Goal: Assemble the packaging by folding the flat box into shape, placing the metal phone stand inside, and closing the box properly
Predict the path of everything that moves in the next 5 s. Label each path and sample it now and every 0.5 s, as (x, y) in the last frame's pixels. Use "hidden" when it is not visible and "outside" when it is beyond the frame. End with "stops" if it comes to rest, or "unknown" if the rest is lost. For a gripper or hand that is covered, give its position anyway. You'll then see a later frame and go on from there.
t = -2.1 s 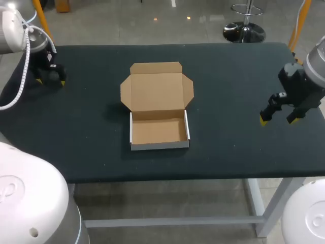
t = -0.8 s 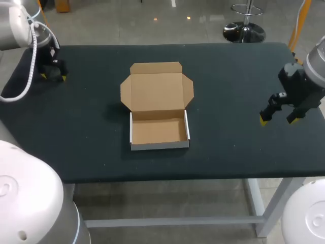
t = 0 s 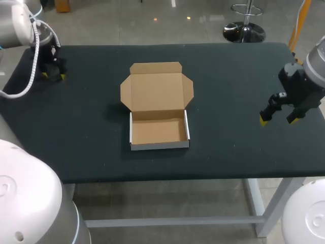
dark metal phone stand: (53, 76) (48, 77) (53, 84) (58, 90) (59, 95) (65, 98) (73, 102) (86, 106) (107, 111) (122, 113) (132, 118)
robot's left gripper: (55, 74) (50, 73) (53, 79) (59, 87) (60, 91) (66, 94) (74, 97) (87, 102) (108, 107) (123, 109) (131, 114)
robot's right gripper: (279, 120) (279, 120) (265, 120) (252, 126) (242, 126) stops

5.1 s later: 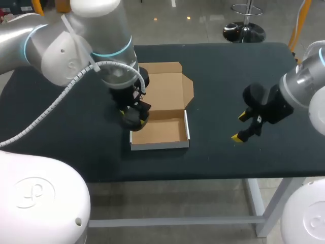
dark metal phone stand: (134, 119) (146, 121) (153, 124) (158, 126) (158, 127) (159, 129) stops
robot's left gripper: (134, 115) (147, 116) (154, 120) (160, 122) (160, 124) (160, 125) (159, 123) (161, 123) (160, 123) (160, 125) (156, 131)

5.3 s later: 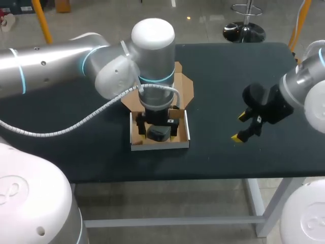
cardboard box: (158, 106) (160, 108) (162, 112) (162, 115) stops
dark metal phone stand: (159, 130) (160, 133) (161, 137) (162, 140) stops
robot's left gripper: (158, 135) (159, 142) (161, 150) (163, 156) (163, 154) (160, 139) (143, 127) (132, 114) (128, 108) (119, 101) (114, 97)

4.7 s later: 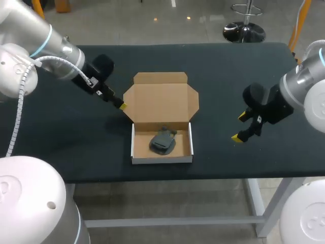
robot's left gripper: (116, 99) (114, 97) (112, 99) (110, 99) (116, 98) (121, 97) (127, 98) (133, 99) stops
robot's right gripper: (240, 127) (240, 127) (240, 128) (234, 119) (229, 110) (227, 106) (225, 104) (223, 101) (222, 100) (220, 100) (219, 100)

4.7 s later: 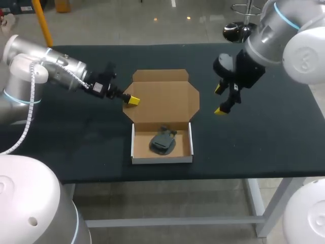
cardboard box: (161, 116) (161, 115) (161, 113) (161, 113) (161, 114) (160, 117) (160, 117) (160, 119) (161, 122) stops
robot's left gripper: (135, 100) (136, 100) (138, 99) (137, 99) (137, 99) (136, 100) (136, 100) (134, 102) (136, 106) stops
robot's right gripper: (219, 100) (219, 100) (218, 100) (218, 100) (218, 99) (217, 98) (216, 92) (211, 87) (210, 84) (206, 81) (196, 72)

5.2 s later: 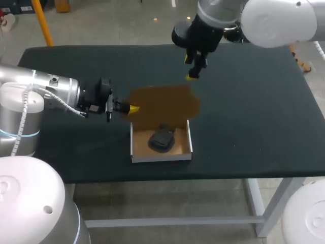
robot's right gripper: (190, 68) (177, 67) (167, 71) (163, 77) (161, 81) (161, 86) (161, 90) (161, 93) (160, 95) (160, 96) (160, 93)

